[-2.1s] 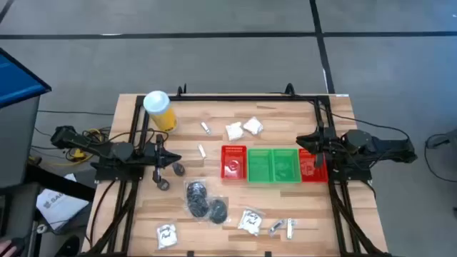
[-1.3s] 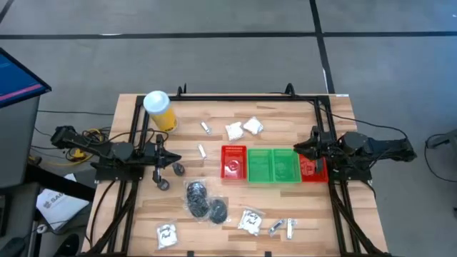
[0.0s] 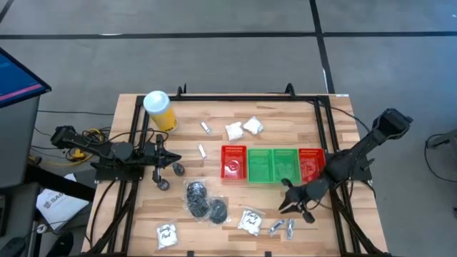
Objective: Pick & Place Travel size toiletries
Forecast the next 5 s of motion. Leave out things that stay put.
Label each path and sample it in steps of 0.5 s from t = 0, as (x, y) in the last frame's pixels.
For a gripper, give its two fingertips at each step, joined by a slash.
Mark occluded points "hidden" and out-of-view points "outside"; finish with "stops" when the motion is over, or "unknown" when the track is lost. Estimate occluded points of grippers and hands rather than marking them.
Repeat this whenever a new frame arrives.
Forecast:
silver nail clipper in clear wrapper: (276, 227) (276, 227) (276, 227) (276, 227) (276, 227) (276, 225) (277, 221) (276, 207) (280, 187) (289, 174) (301, 164)
robot's right gripper: (280, 215)/(278, 212) (273, 221)/(271, 217) (277, 228)/(273, 218) (281, 230)/(278, 221) (280, 227)/(277, 220) (278, 223)/(278, 221) (278, 219)/(278, 217) (277, 206)/(277, 204) (280, 188)/(280, 186) (290, 170)/(291, 169) (303, 164)/(304, 162)

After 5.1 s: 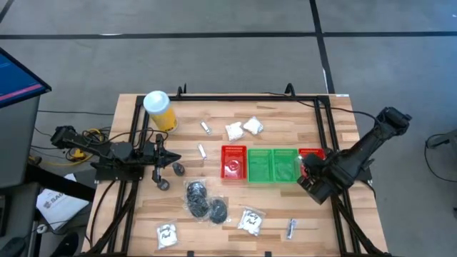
robot's right gripper: (305, 164)/(306, 163) (312, 165)/(313, 163) (312, 165)/(313, 164) (311, 165)/(314, 163) (311, 166)/(314, 163) (309, 168)/(315, 163) (292, 187)/(294, 181) (278, 205)/(278, 198) (271, 213)/(271, 205) (267, 218)/(266, 209) (266, 218)/(265, 211)

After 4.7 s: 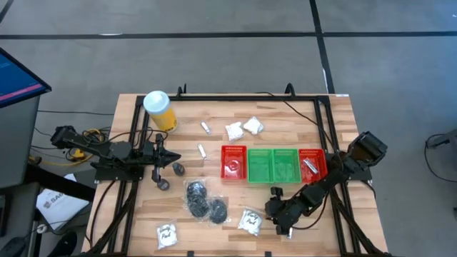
white vanity pack with black lettering: (251, 221) (251, 221) (248, 221) (252, 213) (255, 204) (259, 193) (258, 170) (259, 157) (261, 154) stops
robot's right gripper: (266, 219)/(266, 211) (265, 218)/(264, 211) (260, 215)/(259, 214) (260, 214)/(260, 214) (261, 202)/(261, 202) (266, 185)/(266, 185) (265, 163)/(265, 163) (267, 153)/(267, 153) (268, 148)/(268, 148) (267, 148)/(267, 148) (264, 148)/(264, 148)

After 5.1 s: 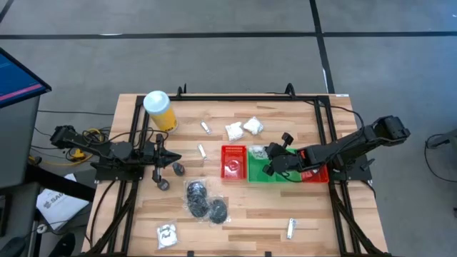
robot's right gripper: (264, 147)/(264, 147) (265, 148)/(265, 148) (263, 146)/(266, 141) (267, 149)/(271, 142) (267, 143)/(272, 135) (257, 132)/(261, 126) (249, 125)/(253, 119) (247, 122)/(250, 116) (251, 124)/(254, 117) (252, 126)/(255, 119) (252, 130)/(255, 124)

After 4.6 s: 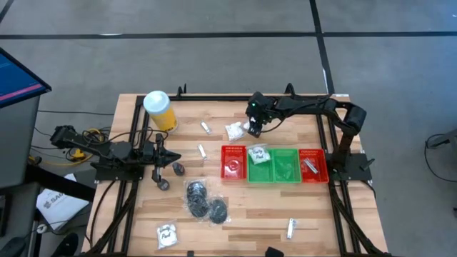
small plain white packet: (253, 126) (253, 127) (252, 127) (251, 126) (249, 125) (251, 129) (254, 141) (257, 153) (258, 158) stops
robot's right gripper: (251, 125)/(254, 119) (251, 128)/(253, 123) (251, 126)/(251, 125) (246, 124)/(246, 124) (247, 119)/(247, 119) (249, 125)/(249, 125) (253, 136)/(253, 136) (257, 142)/(257, 142) (260, 151)/(260, 151) (259, 153)/(259, 153) (259, 154)/(259, 154)

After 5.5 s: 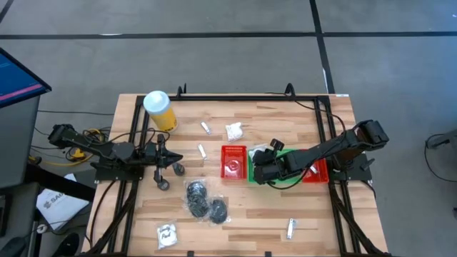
robot's left gripper: (183, 157)/(183, 157) (183, 157)/(183, 158) (187, 170)/(187, 170) (188, 166)/(187, 173) (188, 163)/(186, 175) (186, 160)/(186, 171) (185, 162)/(185, 173) (185, 164)/(185, 172) (185, 164)/(185, 172) (185, 164)/(186, 172) (188, 161)/(189, 169)
robot's right gripper: (257, 157)/(260, 153) (251, 159)/(255, 151) stops

